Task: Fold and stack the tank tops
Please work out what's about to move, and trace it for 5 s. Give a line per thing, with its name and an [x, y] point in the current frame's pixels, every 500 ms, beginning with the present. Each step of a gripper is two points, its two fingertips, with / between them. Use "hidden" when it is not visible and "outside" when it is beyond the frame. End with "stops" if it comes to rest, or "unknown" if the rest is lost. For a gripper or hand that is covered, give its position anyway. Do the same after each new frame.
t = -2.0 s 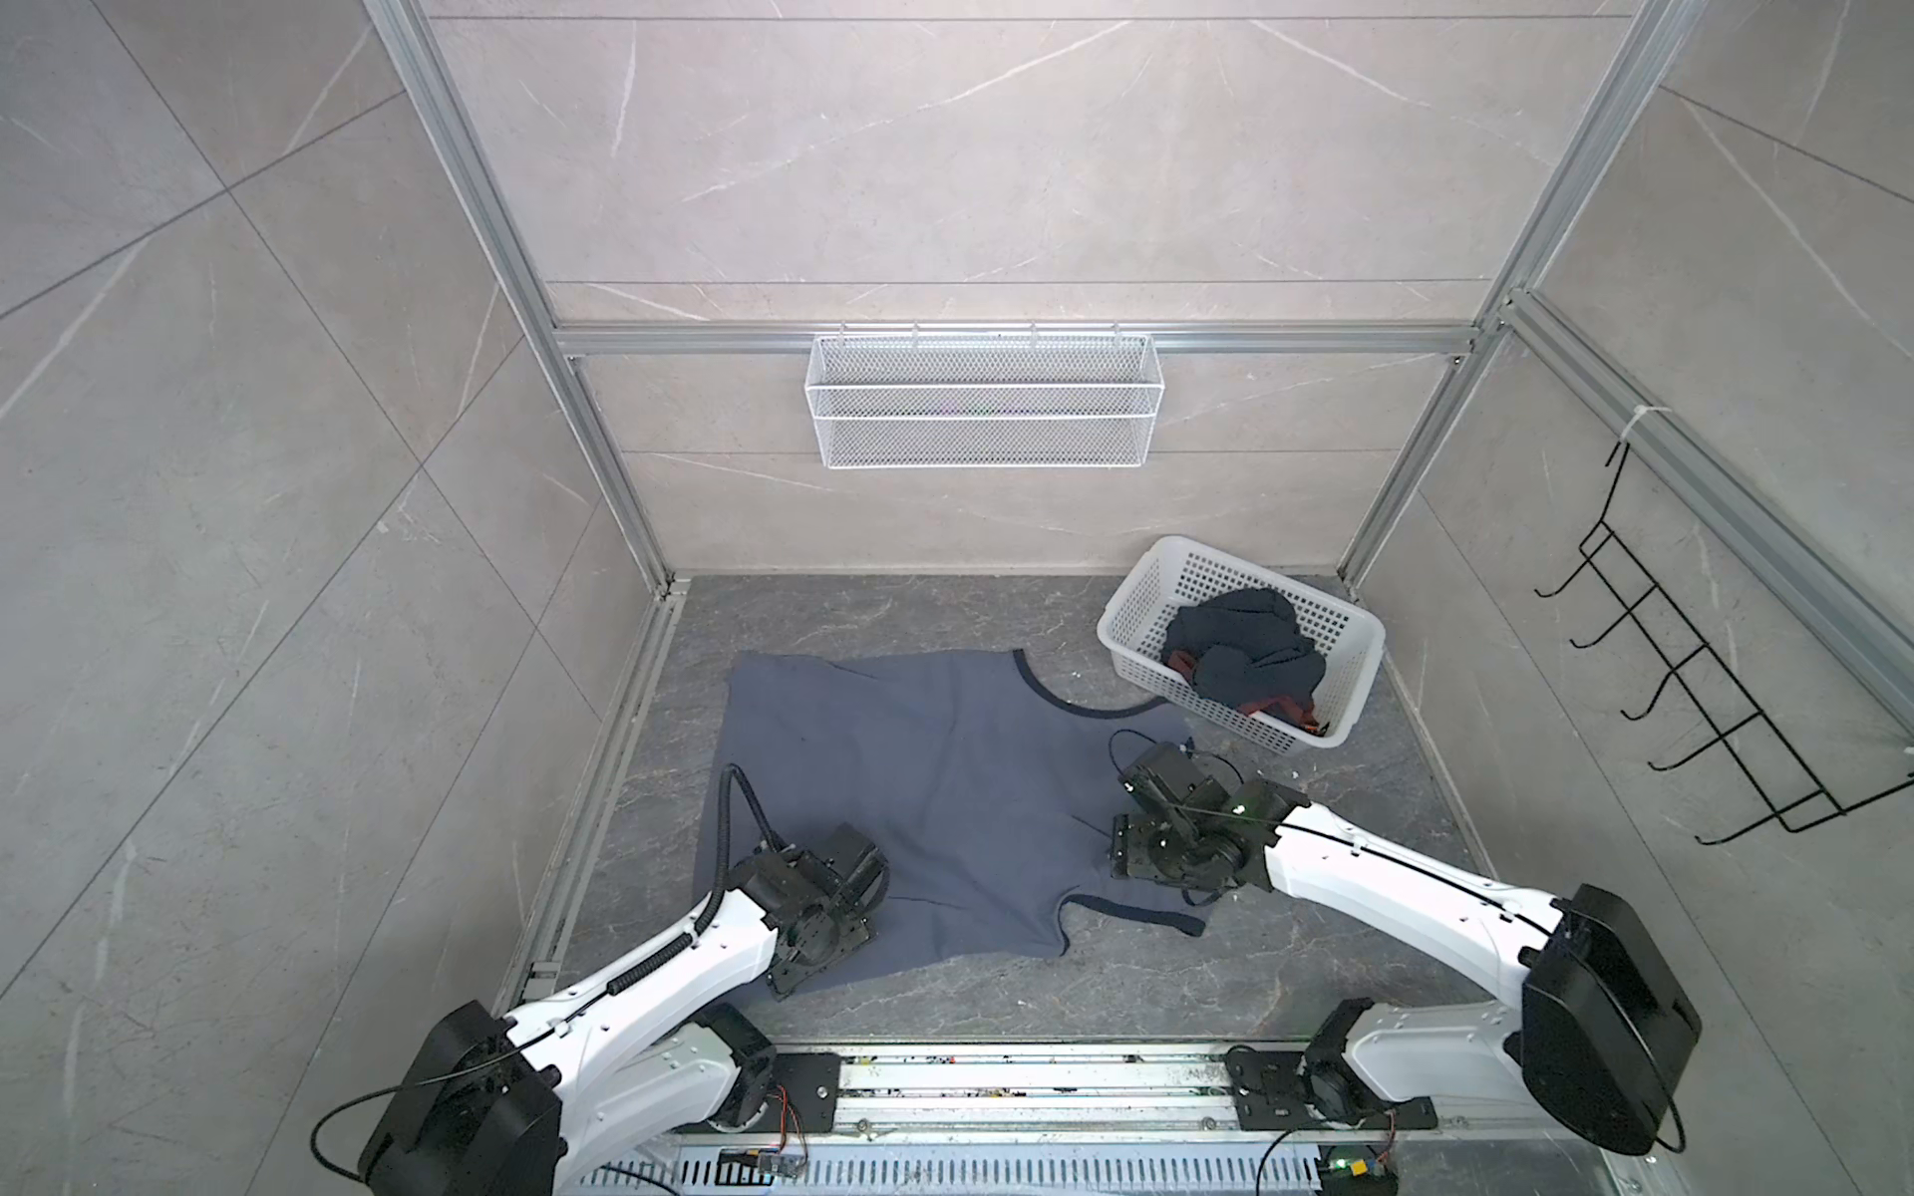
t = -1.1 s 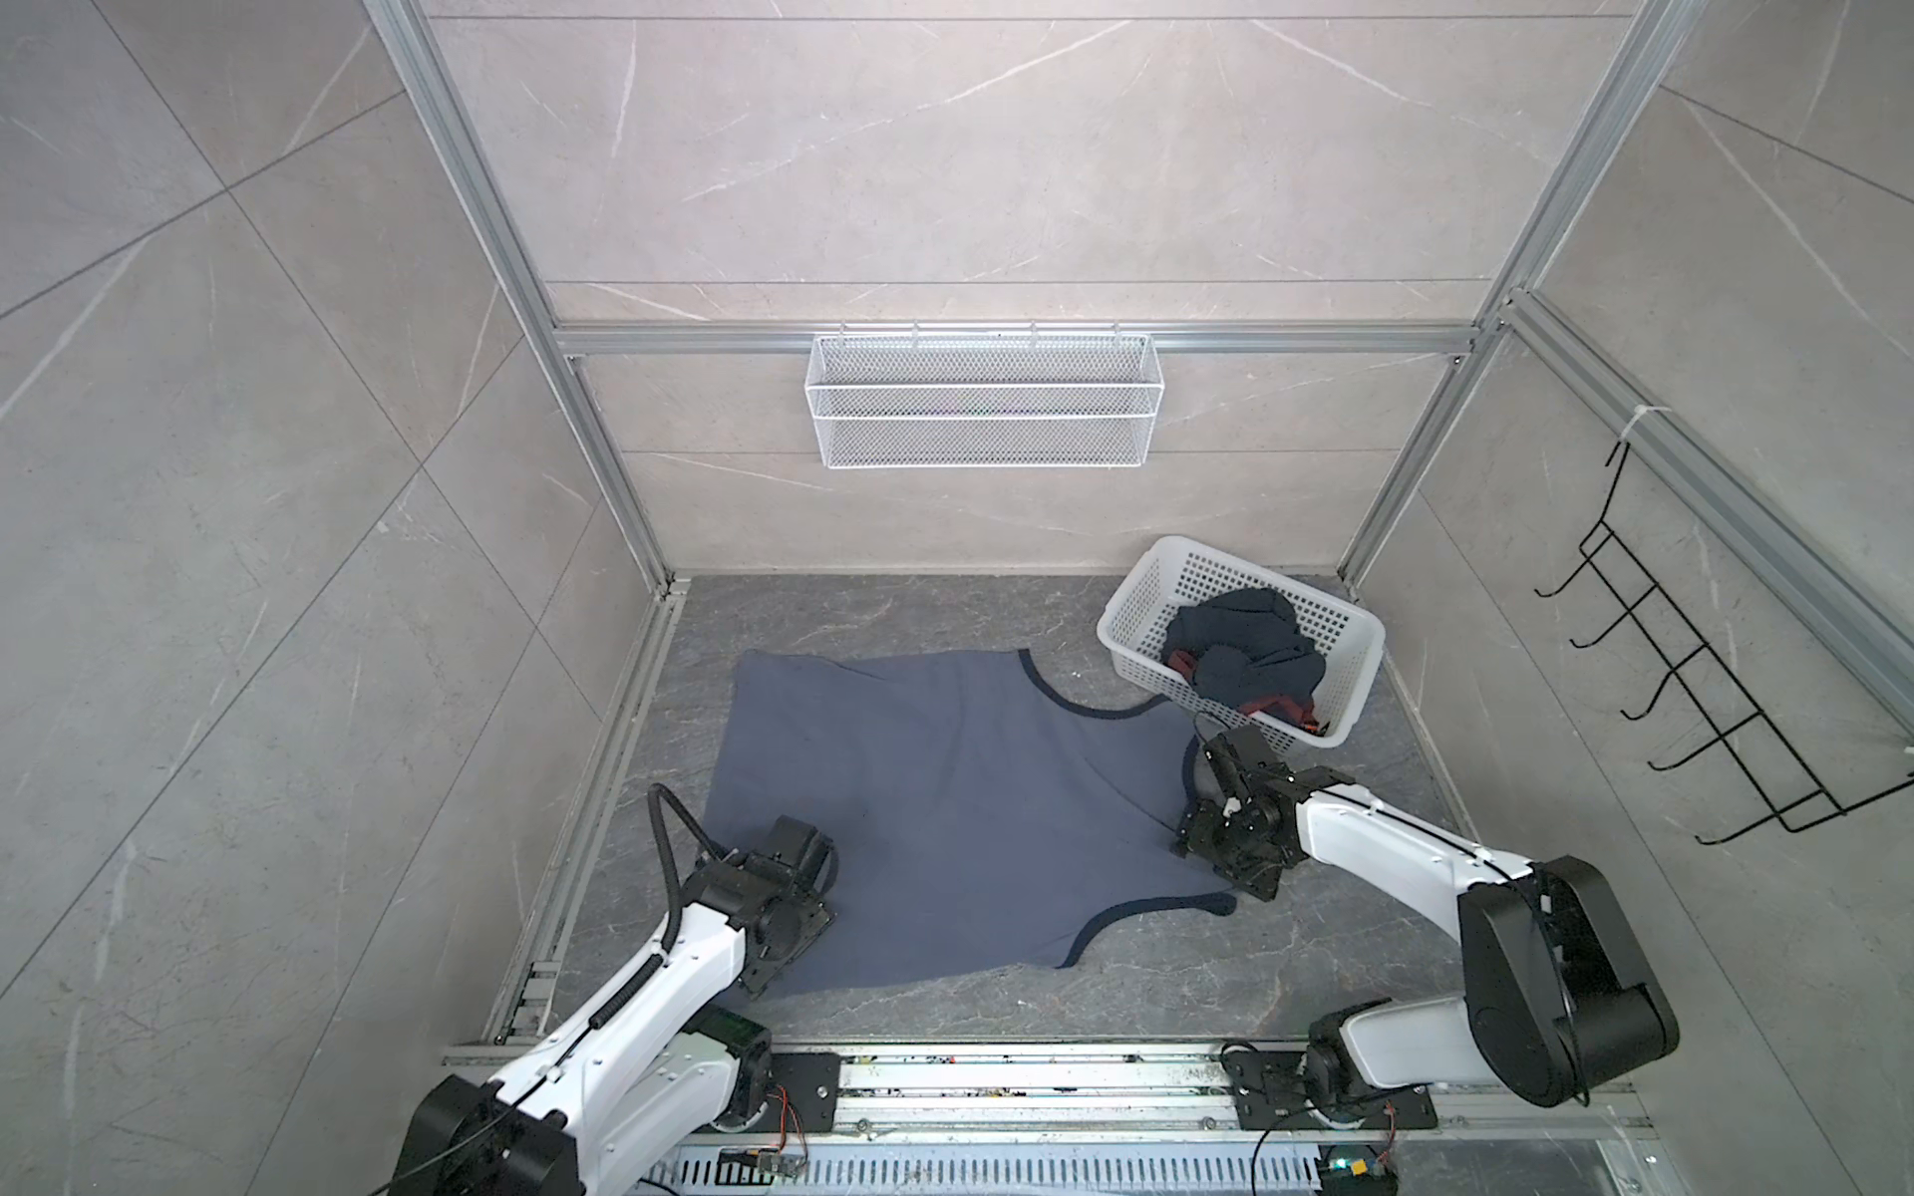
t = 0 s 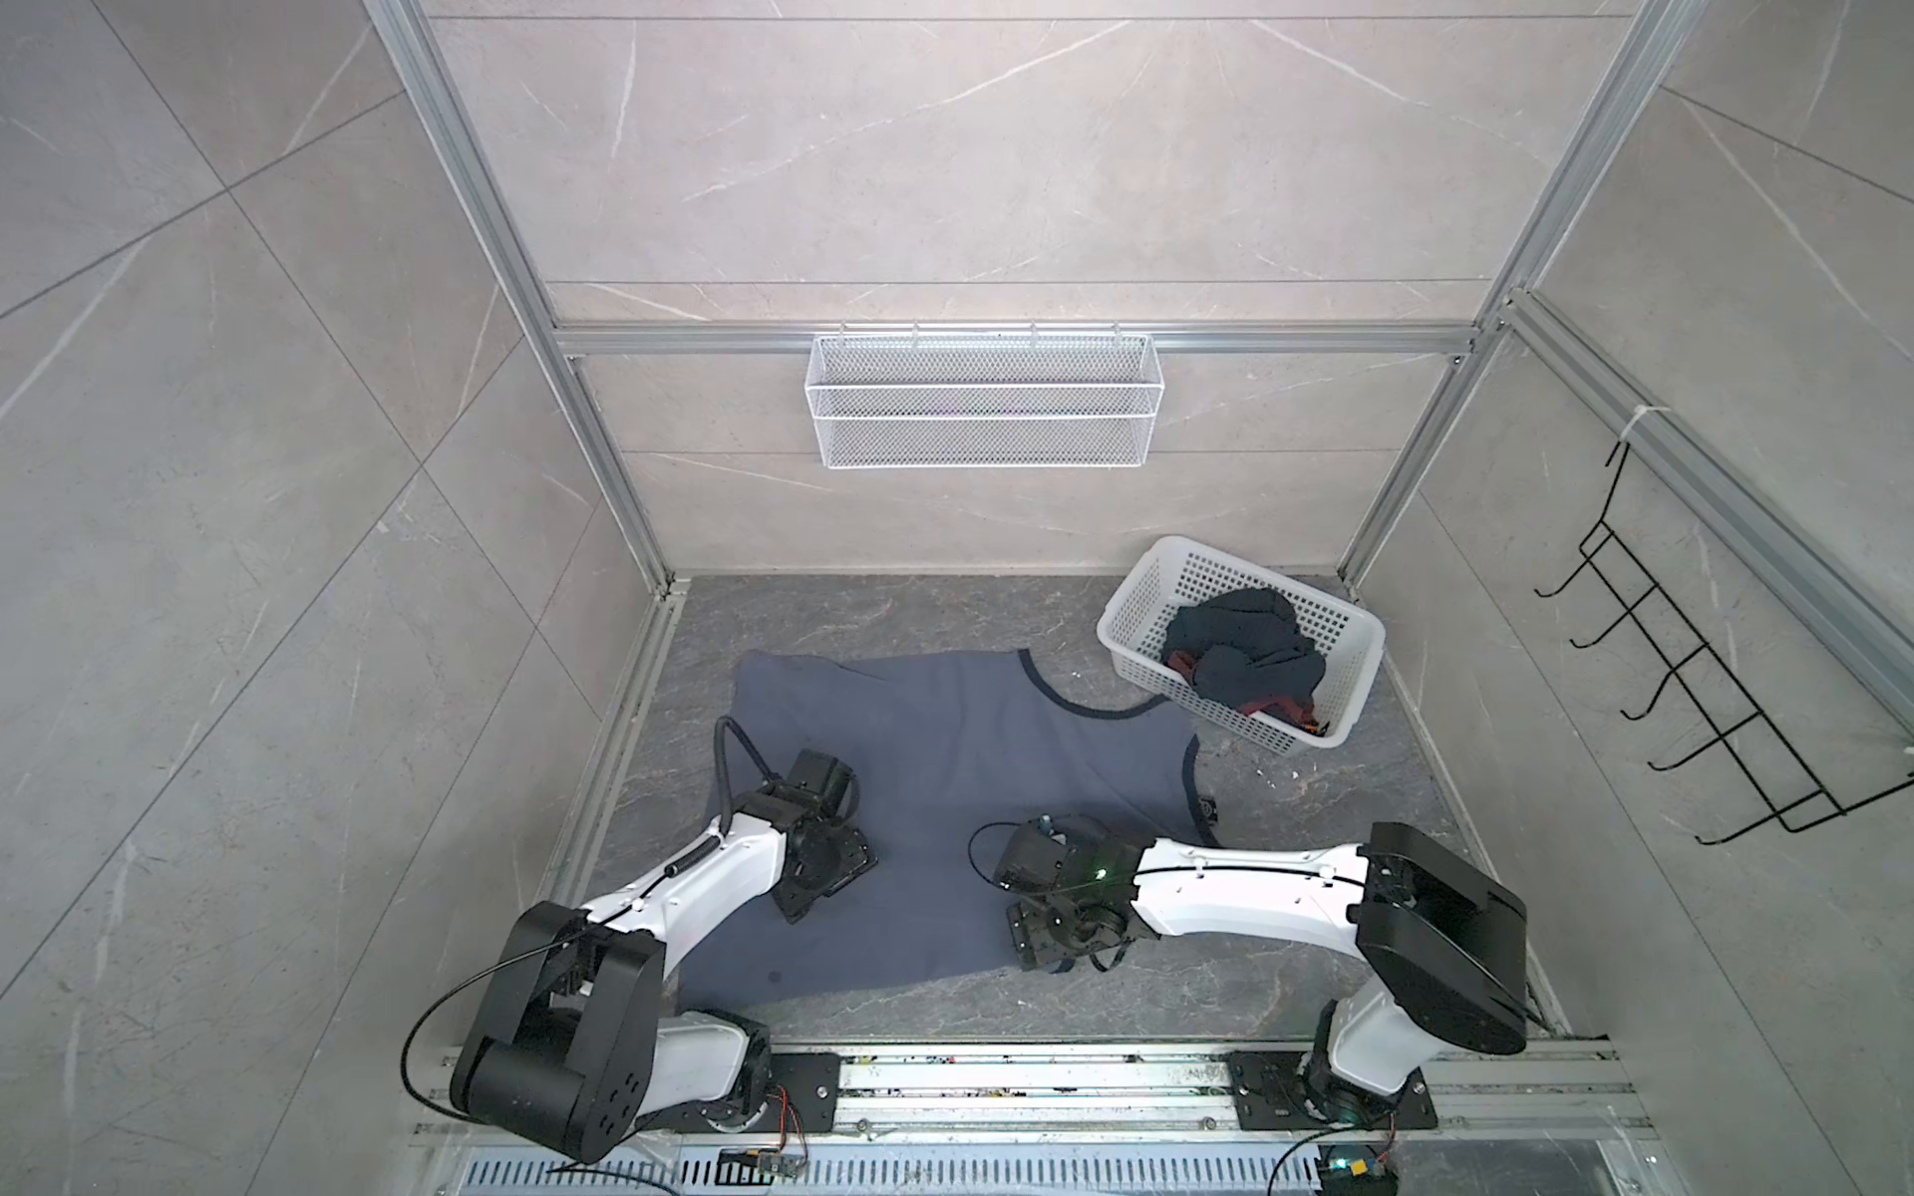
robot's left gripper: [810, 895]/[858, 860] [757, 904]/[805, 862] [744, 705]/[790, 668] [707, 653]/[743, 622] [737, 660]/[764, 638] [753, 654]/[772, 639] [752, 650]/[764, 641] [738, 641]/[739, 640] [729, 616]/[730, 616] [720, 626]/[721, 625] [726, 679]/[727, 679]
robot's right gripper: [1020, 946]/[1081, 929] [1007, 976]/[1078, 950] [1006, 722]/[1071, 721] [968, 642]/[1017, 639] [966, 633]/[1011, 628] [995, 649]/[1039, 644] [1006, 655]/[1024, 653] [1013, 645]/[1017, 645] [1008, 623]/[1012, 623] [996, 650]/[1000, 650] [1025, 674]/[1029, 674]

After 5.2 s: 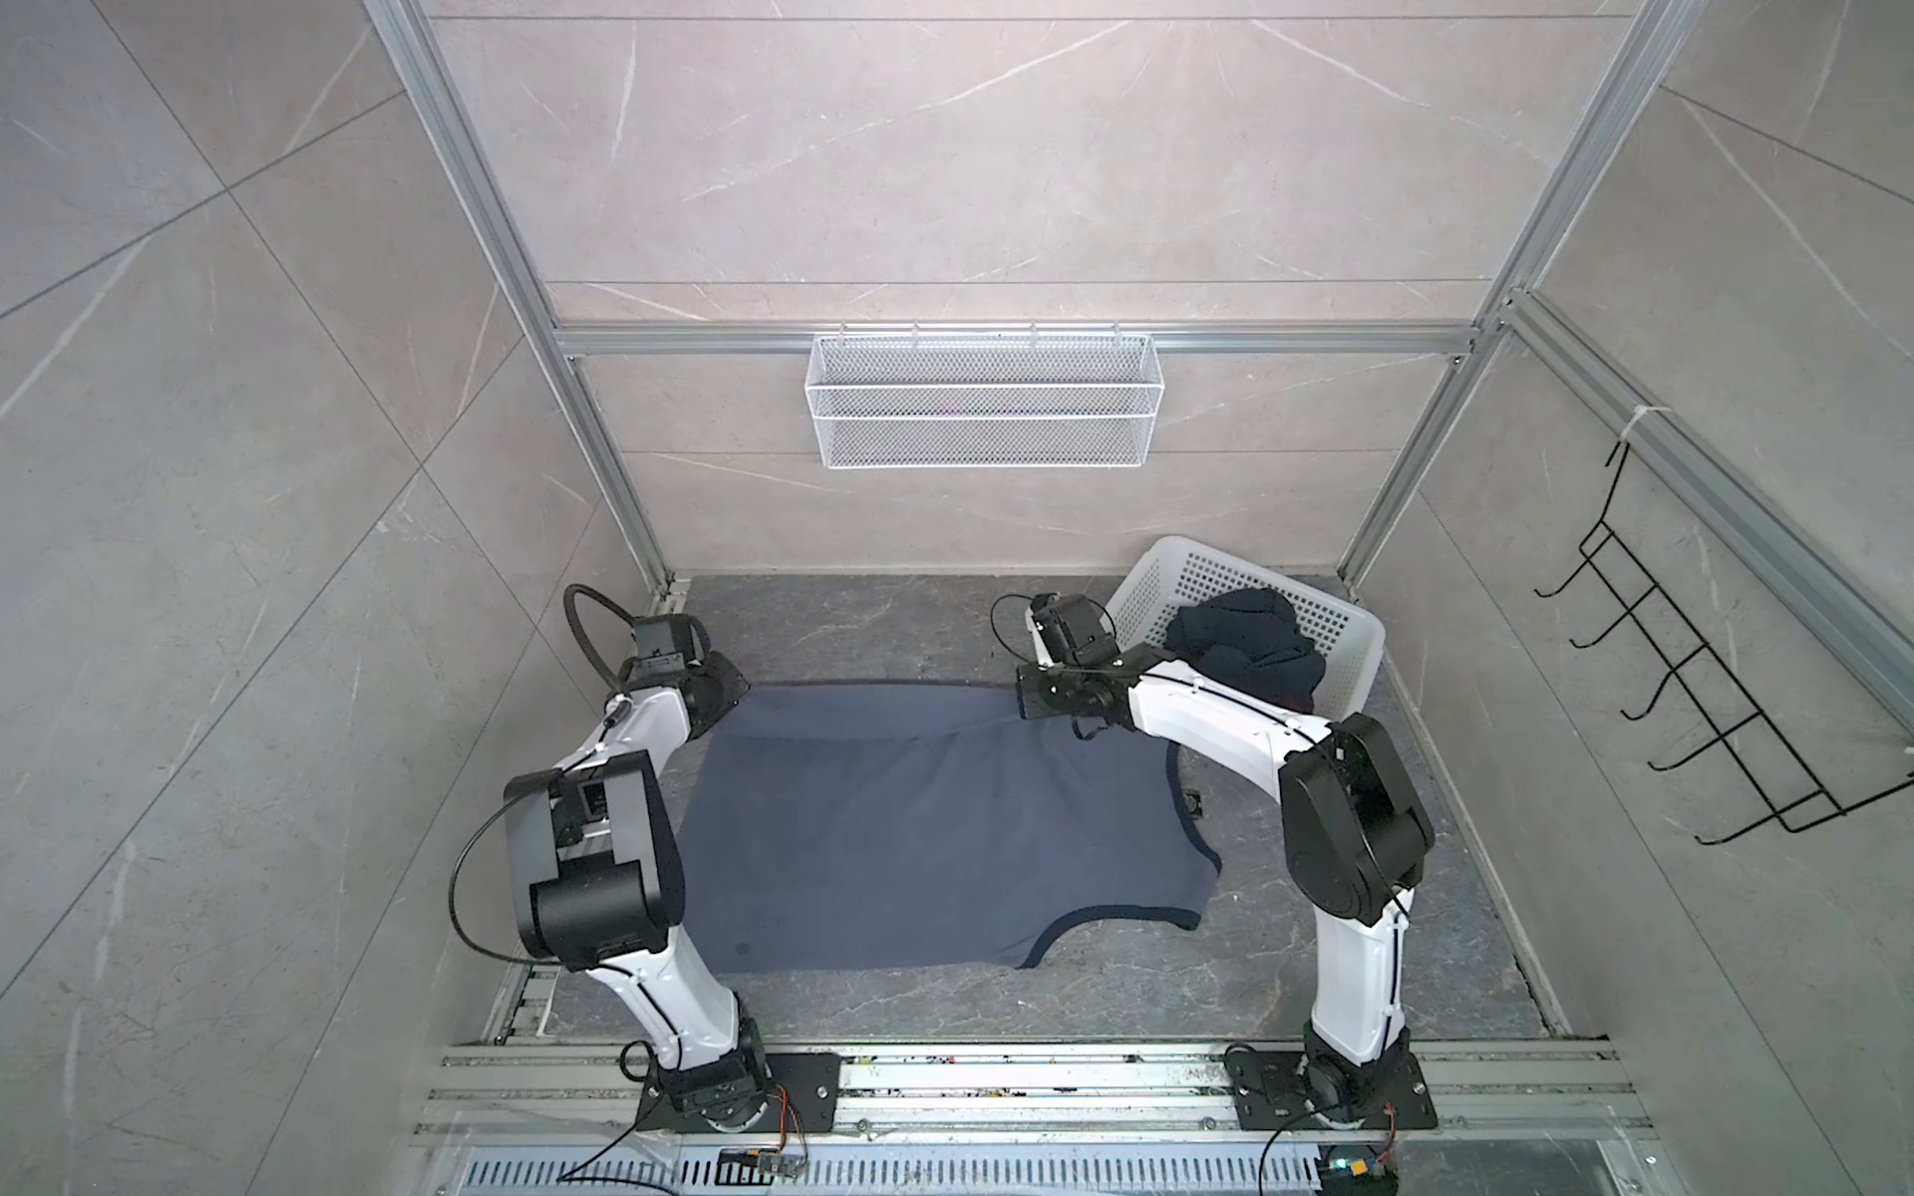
navy blue tank top: [921, 825] [922, 837] [924, 840] [924, 840] [924, 840] [924, 843] [924, 845] [924, 847] [924, 848] [920, 850] [891, 852]
robot's left gripper: [722, 686]/[722, 685] [714, 747]/[715, 745] [658, 795]/[690, 750] [693, 798]/[715, 770] [715, 791]/[721, 784] [699, 765]/[699, 765] [690, 801]/[691, 800] [654, 815]/[692, 766] [809, 747]/[853, 716] [805, 788]/[845, 753] [761, 800]/[799, 760]
robot's right gripper: [1027, 689]/[1031, 688] [1026, 752]/[1031, 752] [1026, 754]/[1062, 755] [1024, 771]/[1051, 775] [1027, 782]/[1040, 784] [1034, 781]/[1037, 782] [1032, 813]/[1035, 813] [1042, 784]/[1086, 788] [1080, 728]/[1123, 742] [1092, 725]/[1138, 744] [1061, 694]/[1100, 713]

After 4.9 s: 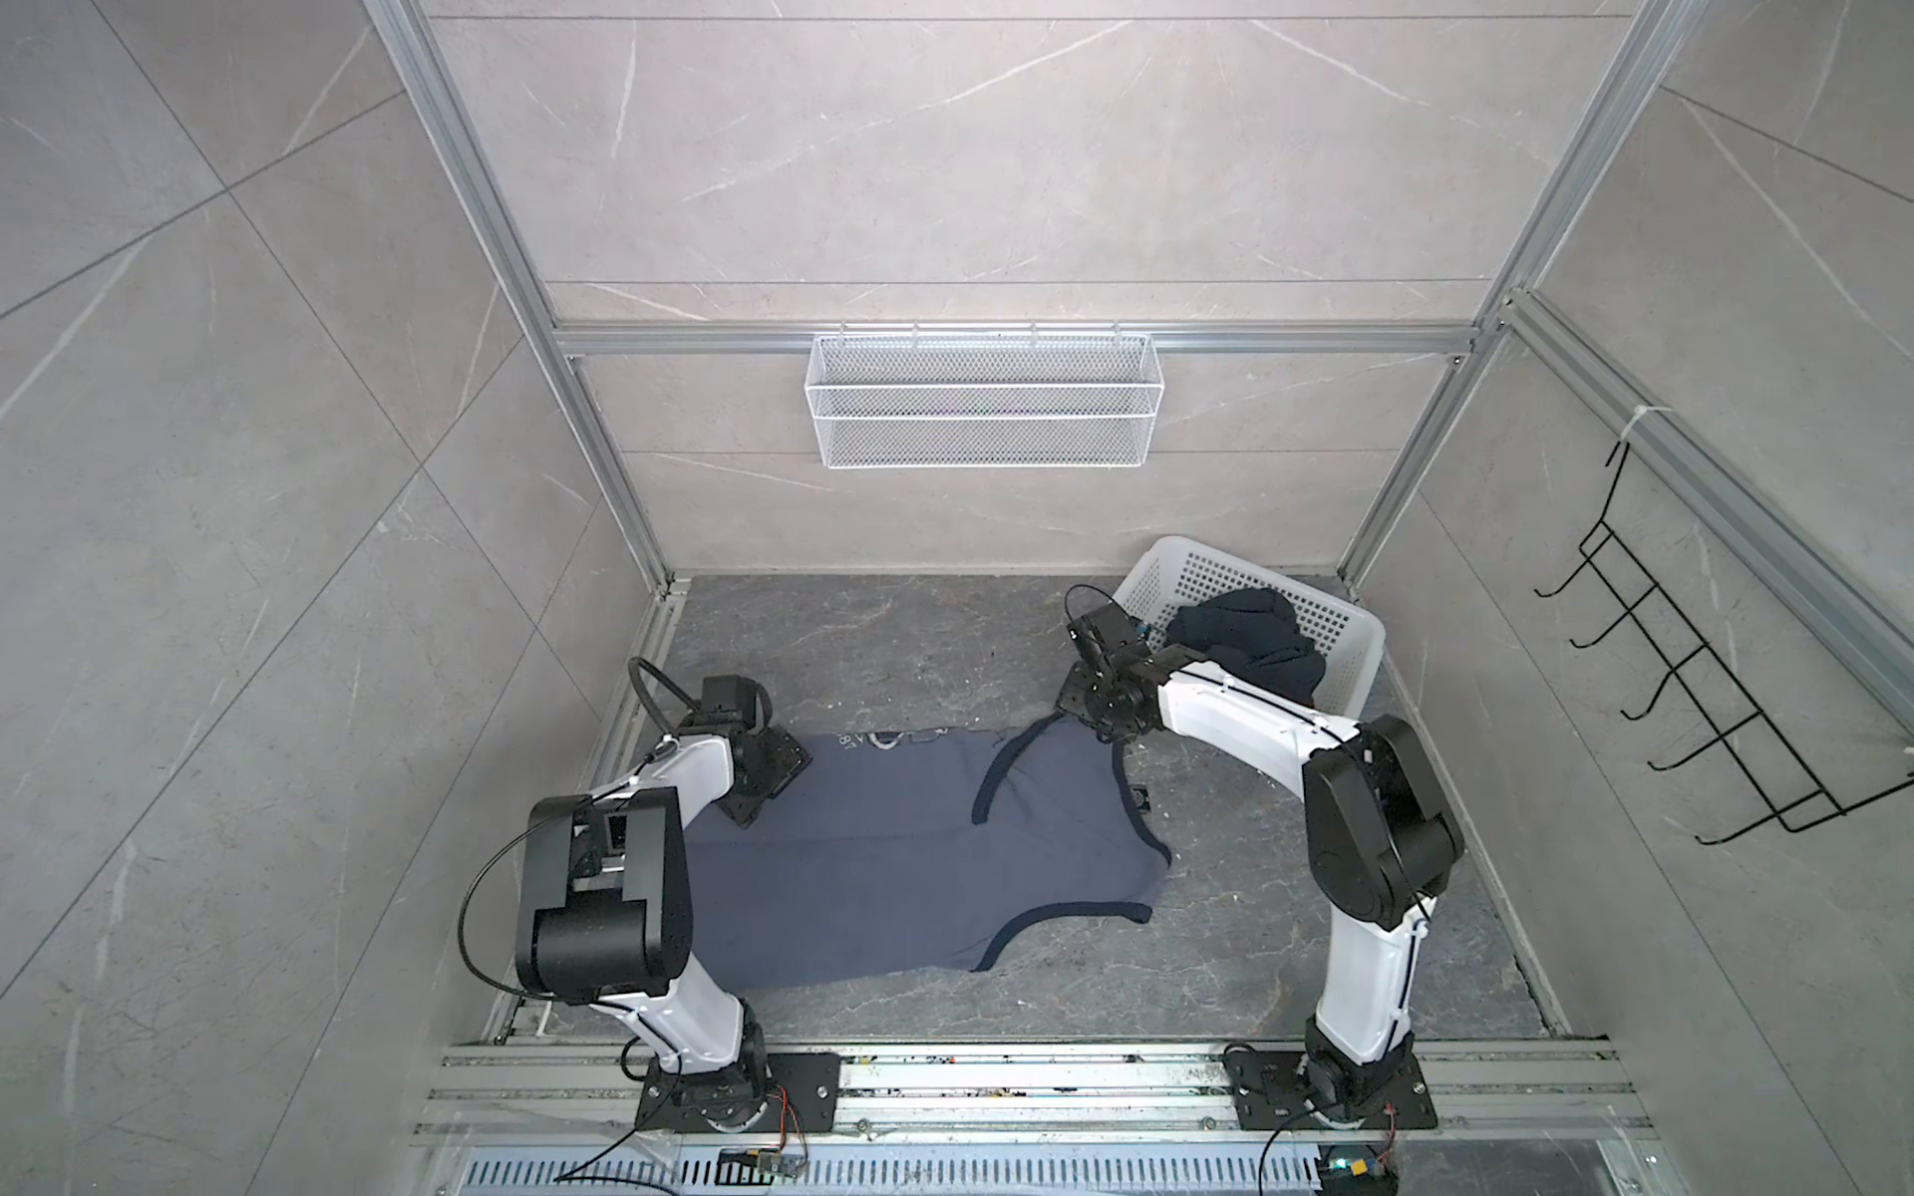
robot's left gripper: [761, 799]/[799, 759] [761, 801]/[799, 761] [761, 801]/[799, 761] [748, 815]/[787, 774] [743, 817]/[782, 776] [738, 821]/[777, 778] stops
robot's right gripper: [1066, 697]/[1105, 717] [1053, 694]/[1085, 709] [1055, 689]/[1079, 700] [1055, 699]/[1076, 707] [1050, 713]/[1071, 719] [1073, 717]/[1076, 718] [1094, 746]/[1098, 747] [1110, 770]/[1113, 772] [1133, 807]/[1146, 821] [1152, 765]/[1181, 802] [1139, 783]/[1152, 796]

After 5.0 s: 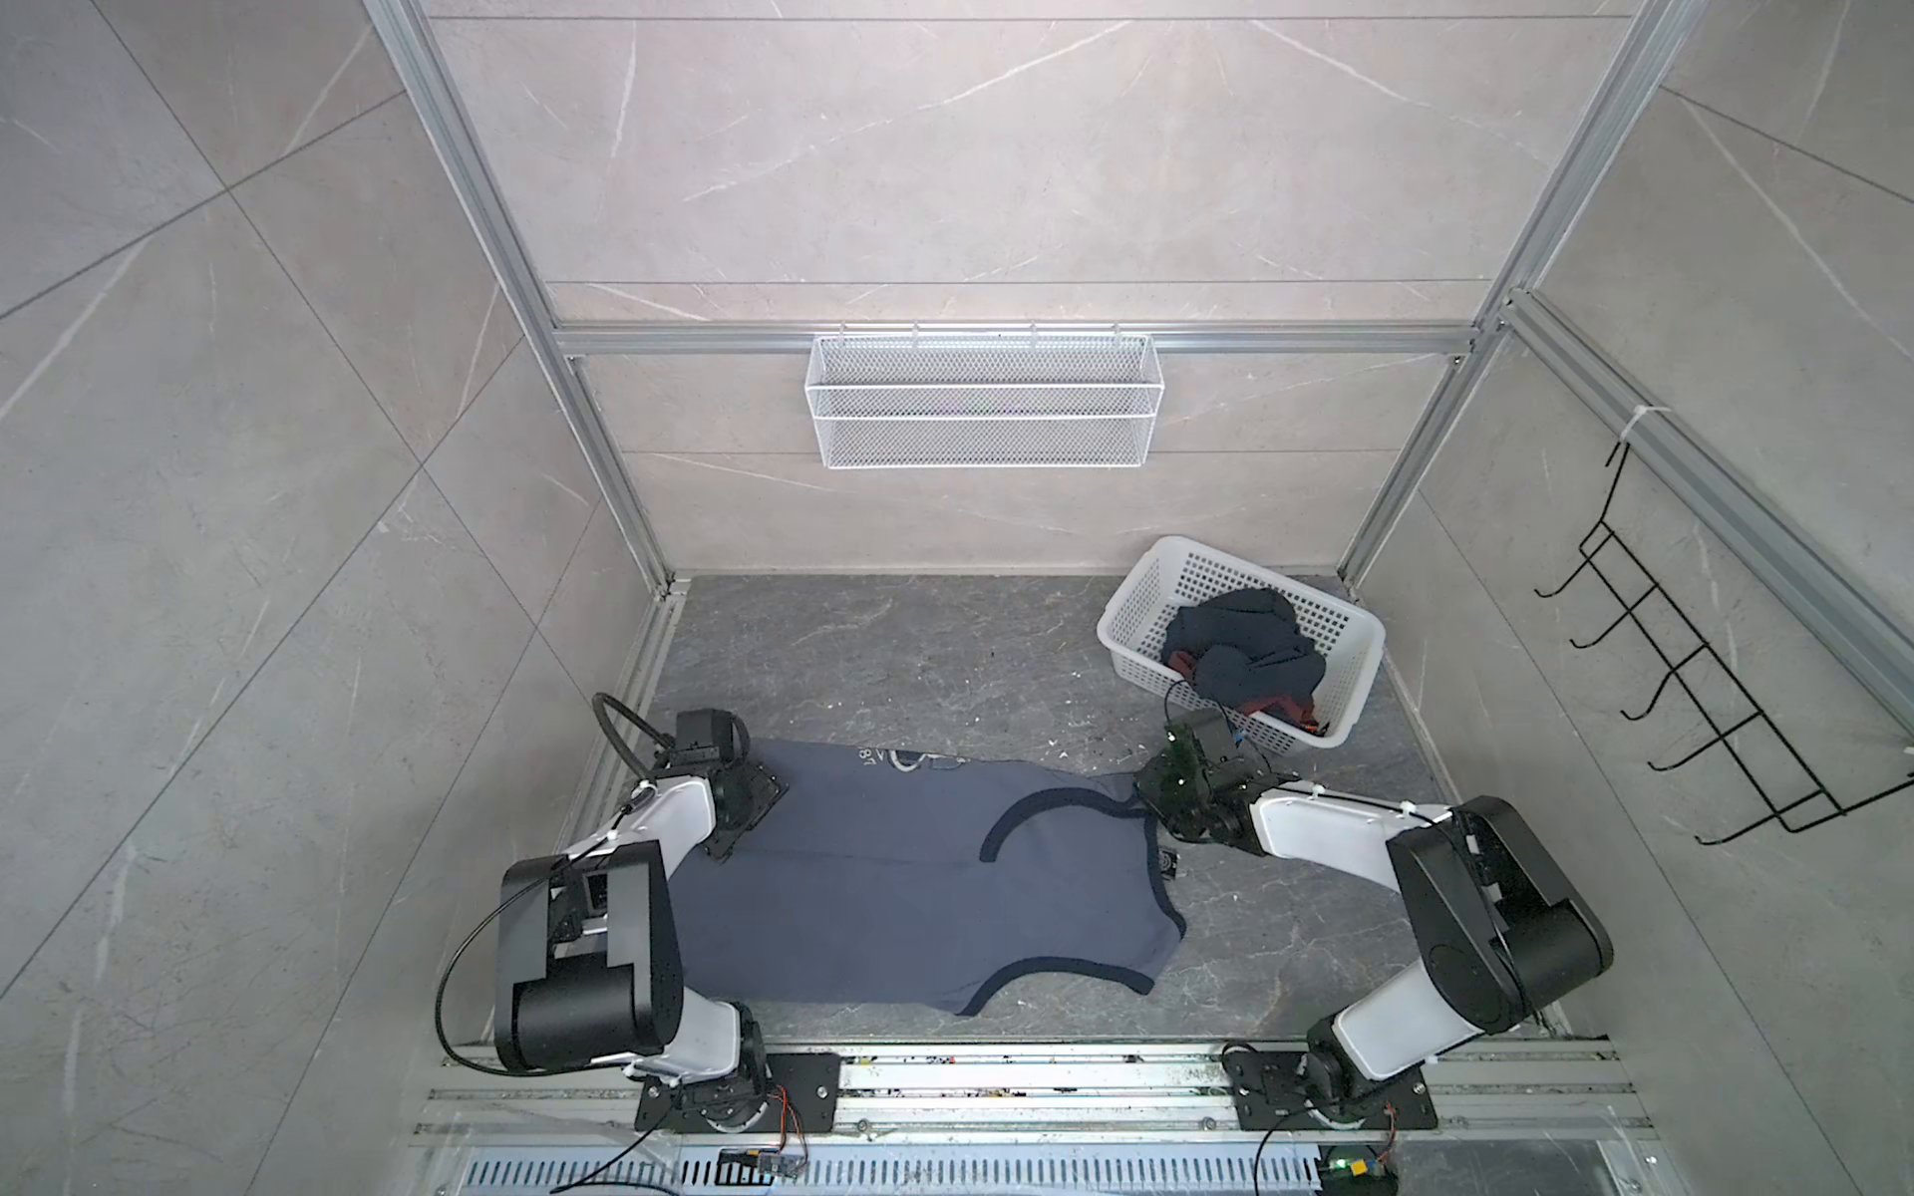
navy blue tank top: [894, 876] [894, 876] [894, 876] [894, 874] [901, 845] [903, 798] stops
robot's left gripper: [730, 832]/[768, 787] [720, 837]/[758, 790] [733, 793]/[786, 746] [794, 806]/[850, 772] [797, 784]/[847, 747] [806, 744]/[857, 707] [659, 830]/[704, 768] [629, 956]/[649, 890] [629, 932]/[638, 891] [629, 899]/[633, 883] [636, 892]/[637, 888]
robot's right gripper: [1137, 780]/[1152, 797] [1161, 781]/[1167, 786] [1120, 740]/[1167, 761] [1037, 785]/[1080, 798] [1032, 729]/[1071, 740] [1038, 690]/[1081, 698] [1051, 750]/[1098, 754] [1042, 824]/[1086, 824] [996, 890]/[1040, 884] [968, 938]/[1008, 928] [969, 910]/[977, 908]

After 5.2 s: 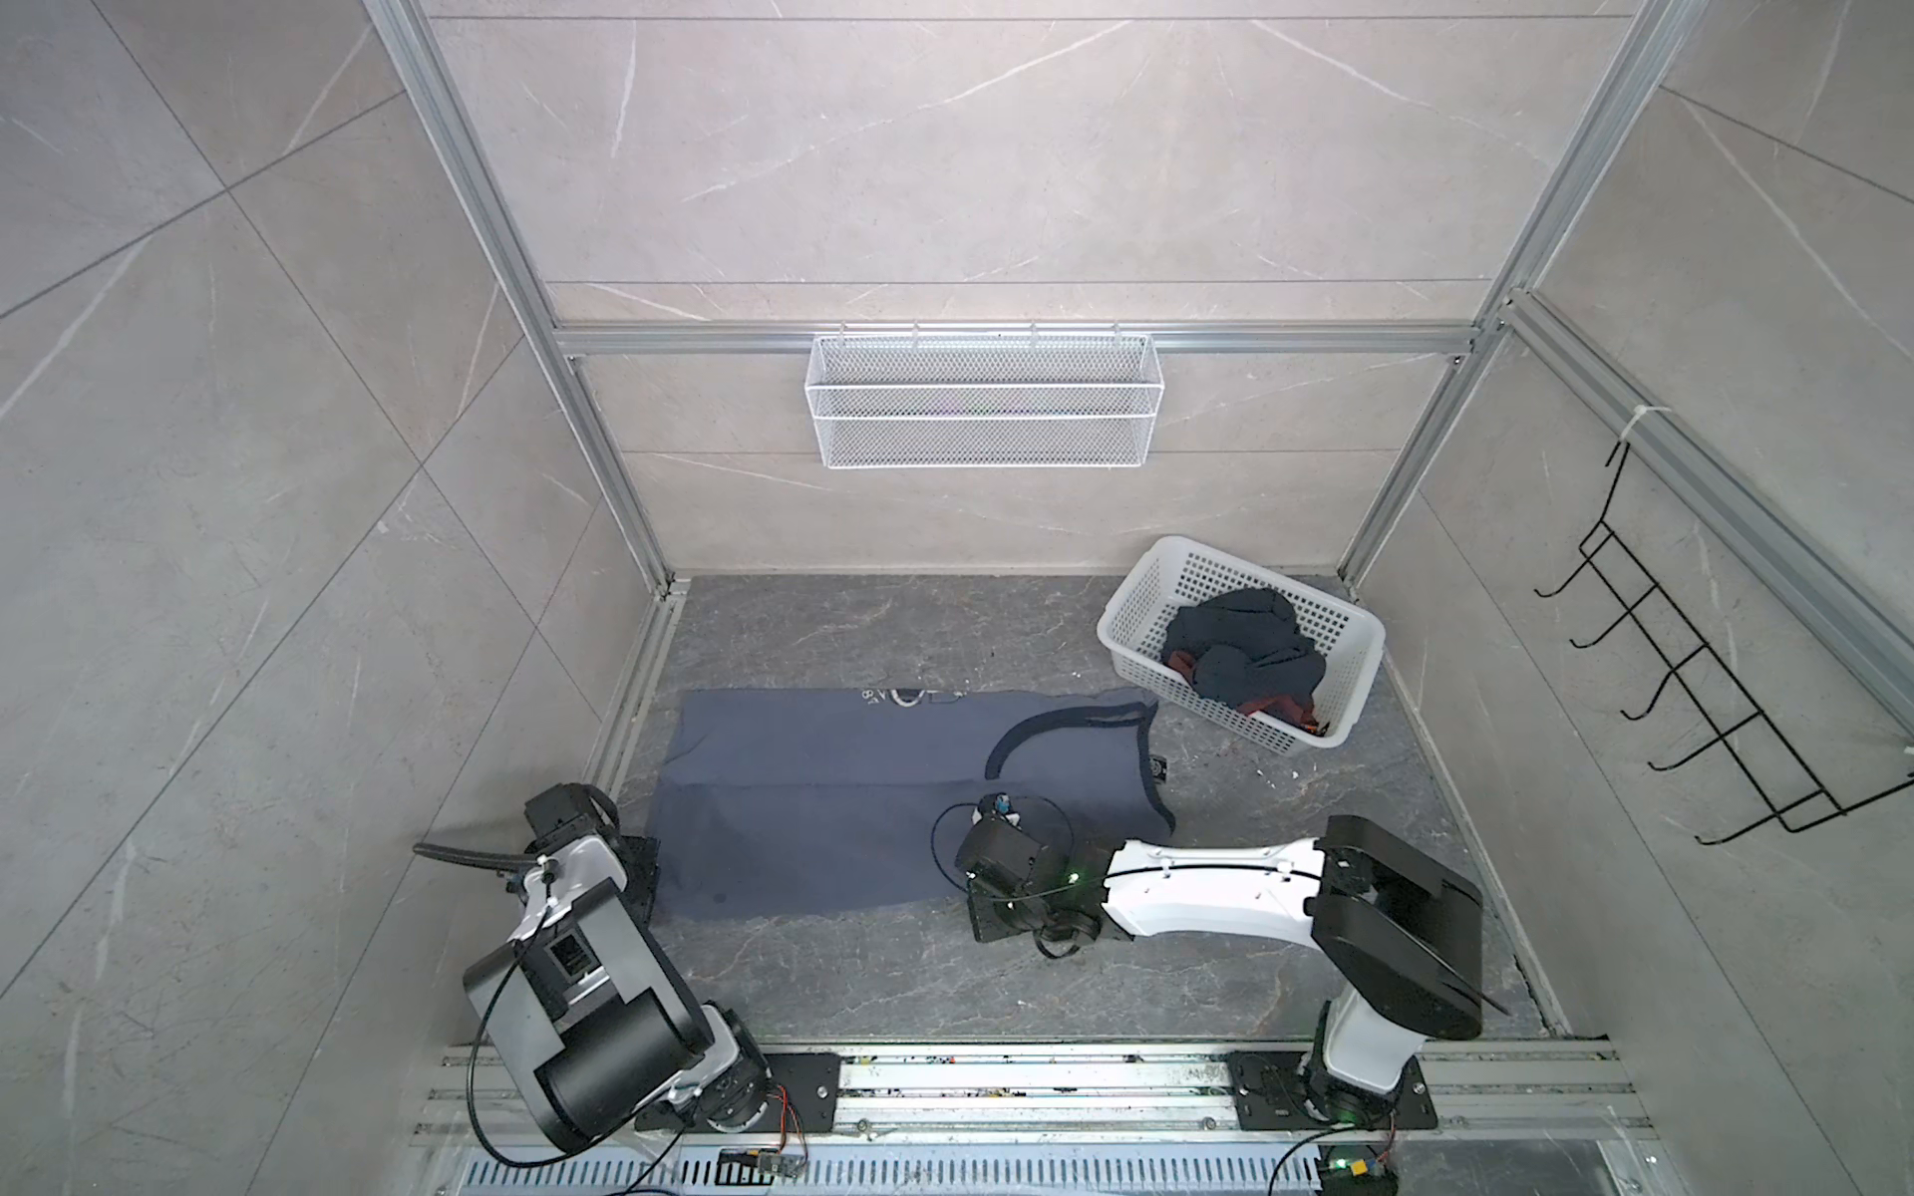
navy blue tank top: [903, 798] [911, 782] [918, 765] stops
robot's left gripper: [640, 891]/[640, 888] [627, 822]/[628, 821] [643, 750]/[643, 749] [646, 726]/[646, 725] [644, 707]/[680, 664] [798, 705]/[846, 680] [936, 751]/[982, 746] [957, 742]/[979, 740] [979, 717]/[980, 717] stops
robot's right gripper: [982, 902]/[986, 901] [985, 841]/[989, 841] [987, 778]/[990, 778] [976, 744]/[986, 743] [1032, 754]/[1074, 748] [1100, 866]/[1140, 860] [1116, 860]/[1139, 858] [1130, 847]/[1135, 847] [1123, 827]/[1139, 826] [1102, 846]/[1124, 843] [1124, 812]/[1127, 812]

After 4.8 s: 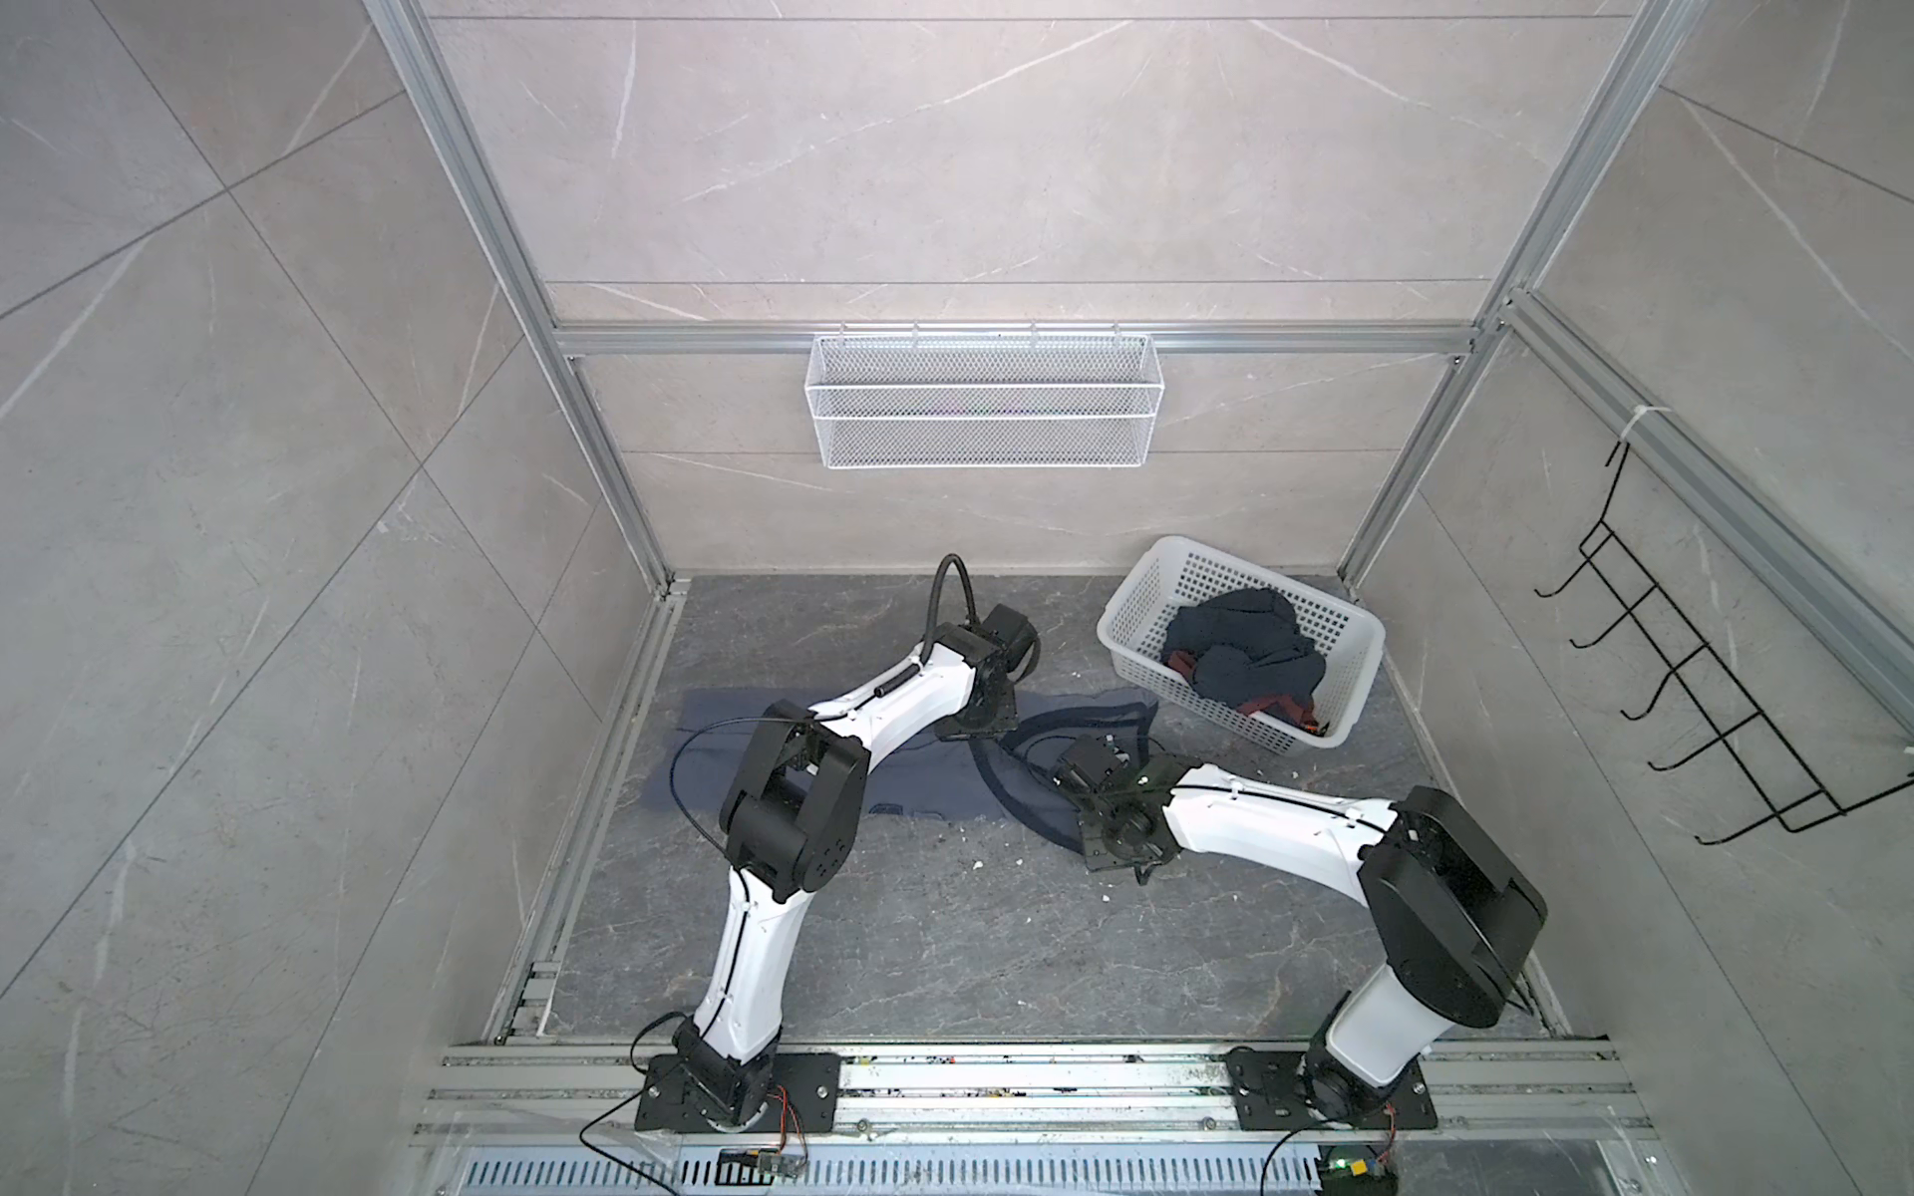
robot's left gripper: [978, 720]/[980, 720] [991, 695]/[994, 694] [977, 703]/[998, 701] [896, 706]/[951, 694] [770, 773]/[818, 743] [751, 786]/[796, 753] [751, 780]/[798, 744] [749, 774]/[797, 738] [745, 776]/[794, 740] [735, 782]/[782, 745] [710, 727]/[758, 689]
robot's right gripper: [1117, 843]/[1120, 843] [1129, 761]/[1132, 760] [1139, 770]/[1143, 769] [1153, 771]/[1190, 775] [1147, 781]/[1163, 788] [1183, 794]/[1185, 795] [1174, 775]/[1213, 787] [1125, 818]/[1160, 813] [1144, 776]/[1147, 776] [1158, 781]/[1163, 780] [1115, 761]/[1147, 757]

